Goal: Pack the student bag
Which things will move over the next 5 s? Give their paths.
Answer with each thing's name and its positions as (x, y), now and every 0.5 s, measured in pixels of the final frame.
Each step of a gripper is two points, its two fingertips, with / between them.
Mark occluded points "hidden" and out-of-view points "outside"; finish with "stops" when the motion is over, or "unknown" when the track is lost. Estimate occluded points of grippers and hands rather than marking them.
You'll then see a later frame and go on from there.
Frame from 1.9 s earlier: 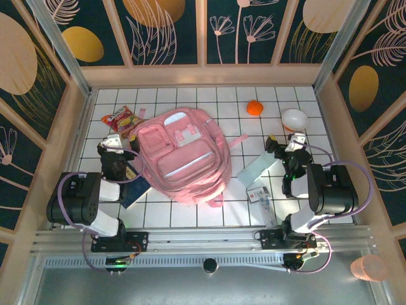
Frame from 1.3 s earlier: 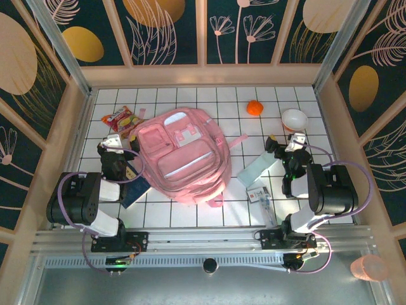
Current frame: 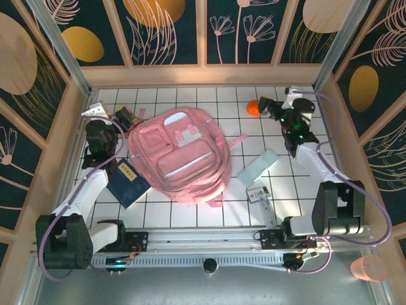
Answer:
pink backpack: (180, 156) (180, 156) (186, 150) (193, 141) (195, 139) (195, 139) (195, 139) (194, 138) (192, 140) (191, 143) (190, 144)
robot's left gripper: (106, 114)/(122, 108) (135, 157)/(141, 152) (150, 151)/(155, 148) (159, 126)/(165, 123) (164, 110)/(175, 114) (198, 143)/(204, 156) (206, 147)/(209, 161) (207, 146)/(207, 146) (201, 143)/(201, 143) (201, 148)/(201, 148) (200, 143)/(202, 152)
robot's right gripper: (263, 99)/(284, 101) (219, 143)/(229, 145) (218, 155)/(226, 159) (219, 148)/(226, 153) (237, 135)/(244, 140) (239, 138)/(246, 143) (240, 140)/(246, 144) (240, 143)/(246, 147) (230, 136)/(233, 143) (216, 139)/(218, 147) (211, 143)/(211, 143)

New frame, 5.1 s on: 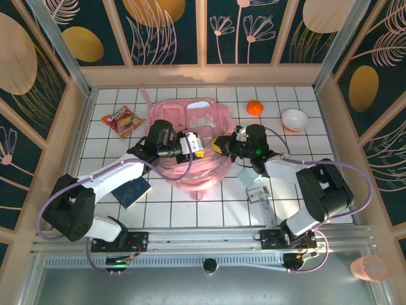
pink backpack: (190, 144) (191, 144) (192, 145) (192, 145) (192, 146) (188, 148) (189, 147) (194, 148) (194, 146) (191, 140) (182, 134)
robot's left gripper: (200, 140)/(203, 151) (200, 133)/(207, 146) (200, 140)/(205, 147) (207, 147)/(207, 147) (204, 147)/(204, 147) (194, 144)/(194, 144) (195, 142)/(195, 142) (195, 140)/(196, 140) (192, 138)/(192, 138) (189, 131)/(190, 131) (190, 124)/(190, 124)
robot's right gripper: (211, 143)/(211, 143) (213, 142)/(213, 142) (212, 142)/(212, 142) (213, 141)/(213, 141) (215, 134)/(218, 139) (240, 135)/(248, 133) (237, 152)/(243, 145) (233, 146)/(236, 140) (235, 145)/(235, 145) (230, 145)/(230, 145) (217, 154)/(217, 154)

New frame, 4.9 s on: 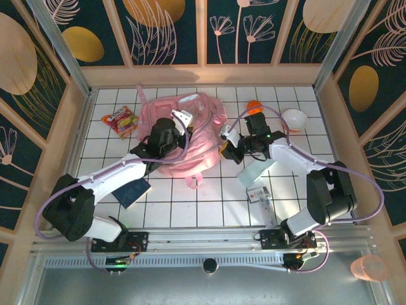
pink backpack: (182, 135) (183, 132) (183, 132) (186, 133) (188, 135) (188, 135) (185, 133) (185, 132) (187, 133) (193, 137) (198, 141)
robot's left gripper: (188, 124)/(188, 124) (195, 119)/(195, 119) (196, 119)/(196, 119) (202, 125)/(202, 125) (205, 129)/(205, 129) (202, 127)/(202, 127) (201, 120)/(201, 120) (202, 119)/(202, 119) (204, 120)/(204, 120) (204, 122)/(204, 122) (210, 131)/(210, 131)
robot's right gripper: (219, 153)/(220, 153) (213, 154)/(213, 154) (213, 154)/(213, 154) (214, 158)/(214, 158) (220, 155)/(221, 155) (217, 156)/(217, 156) (206, 159)/(206, 159) (193, 165)/(193, 165) (190, 161)/(194, 162) (215, 138)/(222, 143) (217, 133)/(226, 144)

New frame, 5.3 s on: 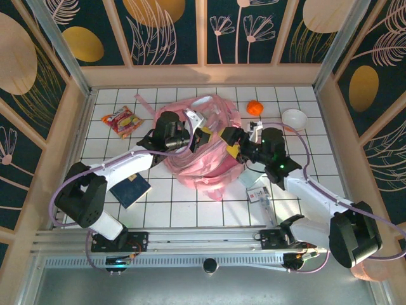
pink backpack: (200, 142) (200, 143) (199, 144) (199, 144) (199, 142) (199, 139) (197, 136) stops
robot's left gripper: (212, 133)/(212, 133) (210, 134)/(210, 134) (209, 135)/(209, 135) (206, 128)/(210, 132) (190, 129)/(199, 133) (178, 157)/(187, 156) (182, 171)/(190, 170) (185, 167)/(192, 165) (185, 164)/(186, 164) (179, 159)/(179, 159) (187, 163)/(187, 163)
robot's right gripper: (219, 134)/(226, 147) (226, 139)/(235, 153) (222, 142)/(230, 153) (224, 144)/(224, 145) (225, 135)/(225, 136) (220, 130)/(221, 130) (216, 126)/(217, 126) (214, 125)/(214, 126) stops

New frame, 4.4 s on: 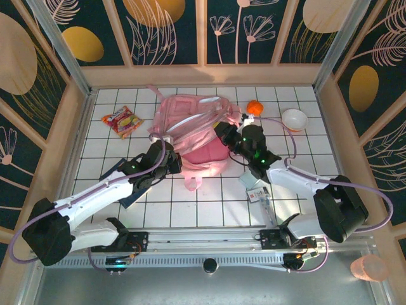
pink backpack: (195, 135) (196, 136) (196, 136) (197, 139) (201, 142) (206, 143) (206, 143) (207, 141) (208, 139) (208, 137) (205, 131)
robot's left gripper: (178, 160)/(178, 160) (186, 163)/(186, 163) (188, 169)/(188, 169) (183, 169)/(183, 169) (168, 163)/(168, 163) (178, 165)/(178, 165) (177, 163)/(177, 163) (158, 152)/(158, 152) (154, 137)/(165, 138) (166, 130)/(177, 141) (185, 140)/(190, 156)
robot's right gripper: (215, 125)/(216, 126) (212, 125)/(212, 125) (214, 131)/(214, 131) (216, 130)/(217, 130) (226, 124)/(226, 124) (229, 130)/(233, 136) (221, 138)/(221, 139) (229, 124)/(229, 125) (224, 121)/(225, 121) (211, 116)/(212, 117) (204, 121)/(213, 128)

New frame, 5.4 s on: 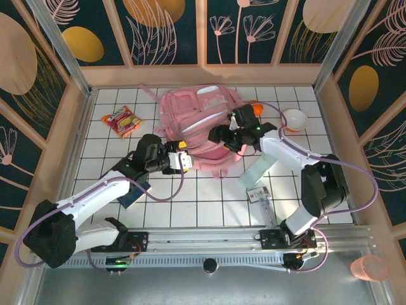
pink backpack: (202, 128) (208, 135) (213, 141) (213, 140) (203, 131) stops
light teal pencil case: (259, 170) (261, 171) (264, 175) stops
robot's left gripper: (185, 146)/(188, 163) (184, 148)/(185, 164) (183, 151)/(181, 166) (177, 147)/(176, 163) (166, 143)/(170, 159) (147, 140)/(160, 150) (140, 150)/(158, 151) (124, 168)/(136, 153) (113, 186)/(120, 167) (113, 192)/(119, 175) (124, 180)/(132, 166)
robot's right gripper: (210, 139)/(221, 145) (216, 147)/(228, 152) (222, 135)/(235, 140) (213, 133)/(225, 136) (204, 143)/(216, 147) (204, 152)/(216, 156) (205, 163)/(218, 168) (185, 141)/(197, 145) (159, 150)/(170, 150) (160, 152)/(171, 153) (162, 153)/(172, 153)

